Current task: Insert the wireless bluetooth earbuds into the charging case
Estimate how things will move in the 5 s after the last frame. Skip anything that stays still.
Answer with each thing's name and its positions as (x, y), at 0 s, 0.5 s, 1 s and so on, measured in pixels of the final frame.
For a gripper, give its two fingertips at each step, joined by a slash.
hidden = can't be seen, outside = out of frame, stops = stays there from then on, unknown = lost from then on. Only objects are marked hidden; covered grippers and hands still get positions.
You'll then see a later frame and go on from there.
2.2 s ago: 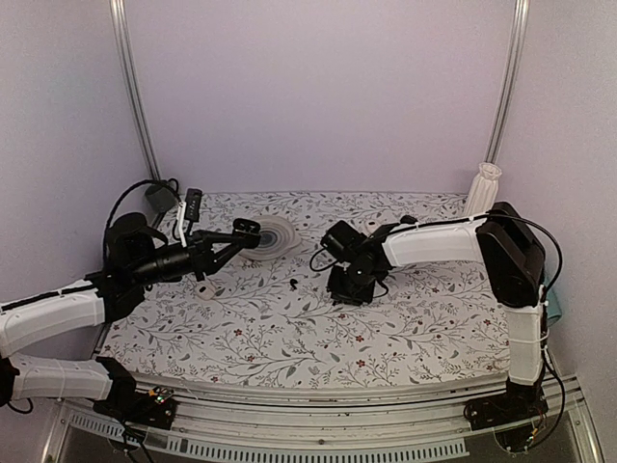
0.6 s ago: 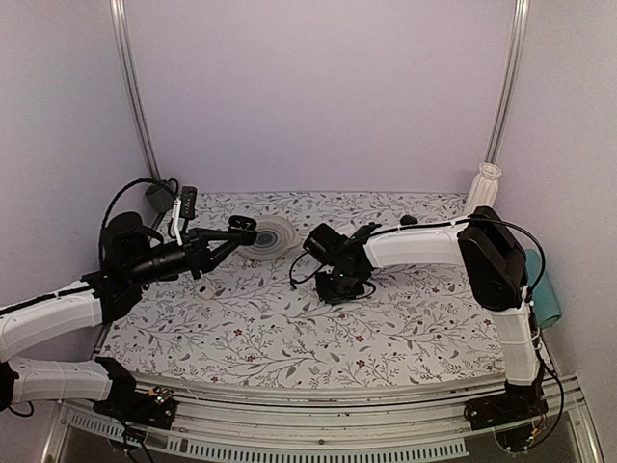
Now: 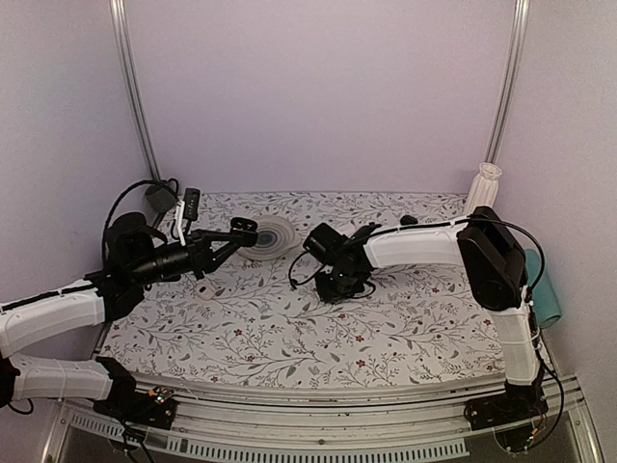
black charging case: (244, 231) (242, 232) (244, 235) (246, 238) (249, 241) (251, 242) (253, 240) (254, 239) (256, 237) stops
black earbud: (335, 302) (335, 302) (331, 288) (326, 271) (322, 254) (319, 243) hidden hidden hidden hidden hidden
robot's left gripper: (239, 238)/(241, 240) (237, 239)/(240, 240) (240, 241)/(242, 242) (245, 252)/(247, 253) (249, 258)/(251, 260) (246, 243)/(248, 248) (251, 238)/(253, 245) (245, 228)/(247, 236) (242, 231)/(244, 238) (242, 230)/(244, 238) (251, 234)/(252, 241)
robot's right gripper: (330, 296)/(335, 295) (327, 294)/(331, 294) (330, 294)/(334, 294) (325, 285)/(329, 285) (321, 263)/(325, 263) (315, 216)/(318, 216) (302, 204)/(304, 203) (299, 200)/(301, 199) (299, 202)/(301, 201) (297, 205)/(299, 204) (276, 199)/(278, 197)

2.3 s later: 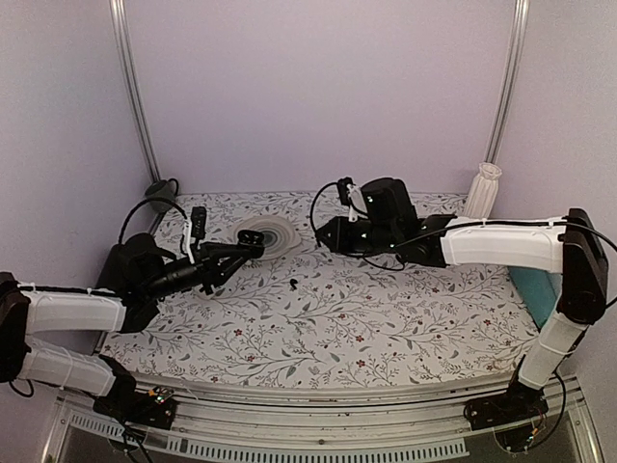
black charging case: (251, 243) (252, 241) (254, 239) (255, 237) (257, 235) (258, 233) (260, 231) (261, 230) (263, 228) stops
robot's left gripper: (246, 250)/(248, 253) (248, 241)/(250, 247) (249, 232)/(251, 240) (242, 230)/(244, 238) (242, 230)/(244, 238) (249, 233)/(250, 240) (260, 237)/(261, 244) (265, 234)/(266, 241) (265, 235)/(266, 242) (265, 228)/(266, 235) (267, 223)/(268, 230)
robot's right gripper: (319, 234)/(322, 234) (304, 206)/(306, 205) (299, 200)/(301, 199) (299, 202)/(301, 200) (298, 204)/(299, 203) (287, 199)/(289, 198) (255, 205)/(257, 202) (250, 213)/(252, 211) (255, 203)/(258, 200) stops

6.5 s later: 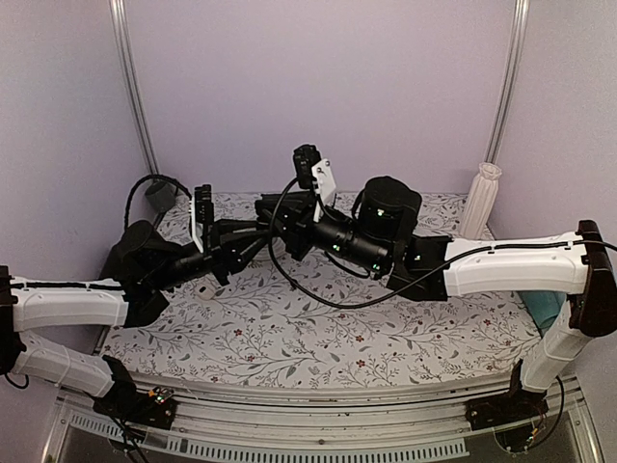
black charging case: (270, 218) (270, 219) (270, 221) (270, 222) (270, 224) (271, 225) (271, 227) (271, 228) (270, 230) (262, 233) (255, 243)
black earbud: hidden hidden hidden hidden hidden hidden hidden hidden (273, 233) (268, 235) (263, 247)
robot's left gripper: (268, 225)/(269, 231) (268, 225)/(270, 231) (269, 226)/(271, 232) (269, 226)/(271, 232) (267, 224)/(269, 229) (267, 223)/(269, 229) (264, 225)/(266, 232) (265, 232)/(266, 241) (265, 237)/(266, 246) (256, 239)/(258, 249) (249, 248)/(251, 260)
robot's right gripper: (256, 206)/(259, 204) (257, 206)/(261, 204) (260, 209)/(264, 206) (262, 210)/(266, 207) (263, 213)/(269, 209) (262, 221)/(275, 212) (272, 226)/(293, 214) (273, 226)/(301, 210) (272, 231)/(299, 215) (294, 227)/(320, 209) (295, 247)/(314, 222)

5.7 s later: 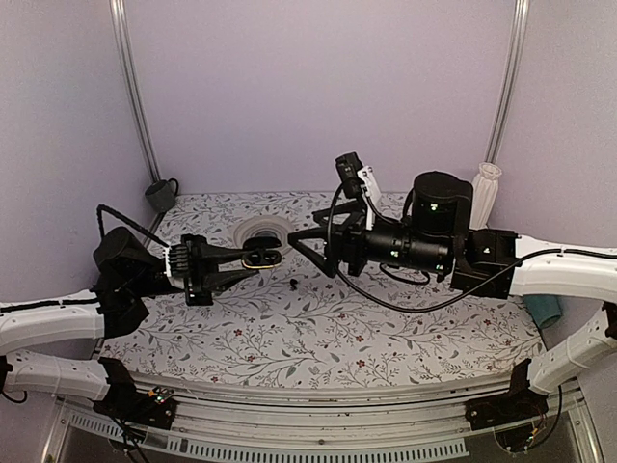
black charging case: (261, 253) (262, 242) (263, 237) (265, 233) (269, 228) (272, 226) (274, 227) (275, 226) (275, 224) (277, 227) (279, 230)
black earbud: (270, 257) (271, 246) (271, 240) (272, 236) hidden hidden hidden hidden hidden hidden hidden
robot's left gripper: (256, 256)/(257, 268) (257, 247)/(259, 258) (258, 241)/(261, 253) (258, 238)/(262, 249) (263, 232)/(266, 242) (265, 233)/(269, 242) (268, 235)/(272, 244) (270, 236)/(275, 244) (268, 231)/(272, 239) (270, 235)/(275, 243) (272, 238)/(277, 246)
robot's right gripper: (289, 239)/(313, 218) (293, 244)/(302, 233) (275, 247)/(281, 241) (277, 240)/(281, 237) (278, 239)/(286, 234) (268, 225)/(277, 221) (272, 228)/(282, 228) (273, 231)/(278, 232) (273, 228)/(274, 229) (271, 230)/(279, 231) (268, 233)/(279, 235)

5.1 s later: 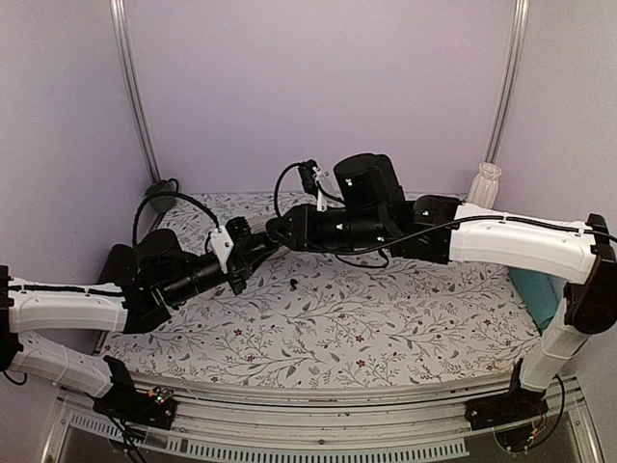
black charging case: (280, 231) (280, 233) (283, 238) (286, 242) (290, 245) (291, 246) (292, 246) (293, 246) (295, 246) (298, 246) (300, 247)
robot's left gripper: (272, 238)/(277, 246) (270, 239)/(275, 246) (274, 245)/(279, 252) (278, 251)/(282, 258) (281, 254)/(286, 260) (282, 253)/(286, 260) (283, 254)/(287, 261) (283, 253)/(287, 260) (285, 250)/(290, 257) (290, 253)/(295, 260) (292, 253)/(296, 260)
robot's right gripper: (268, 233)/(279, 235) (266, 234)/(277, 235) (274, 238)/(280, 239) (281, 242)/(286, 243) (287, 245)/(291, 246) (289, 244)/(293, 245) (292, 241)/(300, 243) (290, 241)/(303, 245) (301, 248)/(312, 254) (297, 245)/(306, 253) (297, 247)/(305, 255)

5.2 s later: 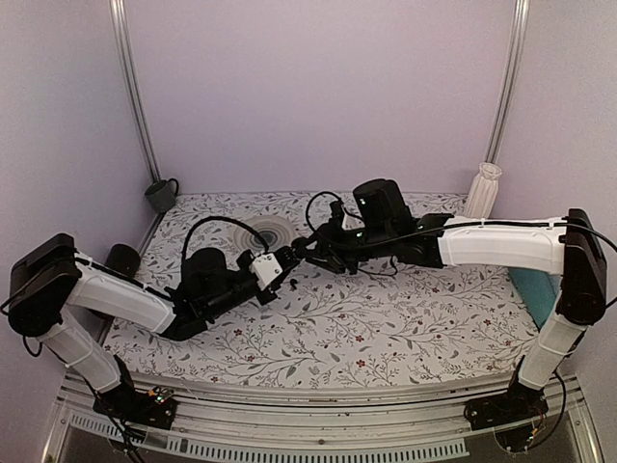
black charging case: (302, 248) (303, 252) (304, 255) (304, 258) (305, 260) (307, 263) (309, 264) (309, 264) (313, 262) (310, 257) (309, 258)
robot's left gripper: (293, 254)/(297, 262) (295, 259)/(299, 266) (295, 263)/(299, 270) (296, 264)/(301, 271) (298, 267)/(302, 275) (300, 271)/(305, 278) (302, 273)/(306, 280) (303, 272)/(307, 279) (308, 268)/(312, 276) stops
robot's right gripper: (298, 250)/(306, 258) (298, 254)/(306, 262) (300, 260)/(305, 265) (300, 259)/(307, 267) (303, 262)/(307, 266) (306, 265)/(310, 269) (309, 265)/(313, 268) (306, 263)/(315, 270) (307, 250)/(318, 253) (304, 253)/(312, 252) (304, 257)/(310, 254)

